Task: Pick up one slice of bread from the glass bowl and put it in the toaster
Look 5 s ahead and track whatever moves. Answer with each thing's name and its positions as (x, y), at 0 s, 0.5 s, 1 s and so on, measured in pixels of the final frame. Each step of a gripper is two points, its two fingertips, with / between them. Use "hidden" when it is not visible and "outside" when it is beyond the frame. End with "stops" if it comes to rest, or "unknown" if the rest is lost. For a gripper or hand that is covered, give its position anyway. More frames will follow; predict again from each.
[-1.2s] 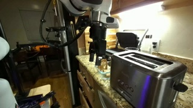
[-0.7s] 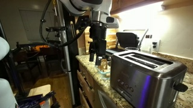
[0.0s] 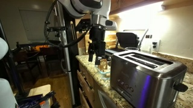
slice of bread: (103, 66) (103, 66) (103, 66) (103, 66) (103, 66) (103, 66) (103, 66) (103, 66) (106, 66) (108, 62) (108, 58)
gripper: (97, 65)/(91, 62) (101, 61)/(93, 59) (104, 59)/(96, 58) (104, 60)/(97, 58) (105, 61)/(98, 58) (106, 62)/(100, 59) (108, 64)/(102, 61) (107, 65)/(104, 63) (108, 64)/(107, 64) (112, 60)/(111, 59) (111, 56)/(110, 56)

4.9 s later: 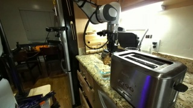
slice of bread: (108, 59) (108, 54) (109, 48) (117, 44) (124, 39) (128, 44) (132, 48) (133, 49) (137, 50) (139, 53) (138, 64)
gripper: (111, 57)/(110, 57) (109, 54)/(108, 53) (111, 44)/(110, 44) (118, 38)/(117, 38) (125, 36)/(125, 35) (132, 41)/(132, 41) (133, 44)/(134, 44) (133, 46)/(135, 45) (137, 48)/(138, 47) (138, 49)/(139, 49) (136, 50)/(142, 47)

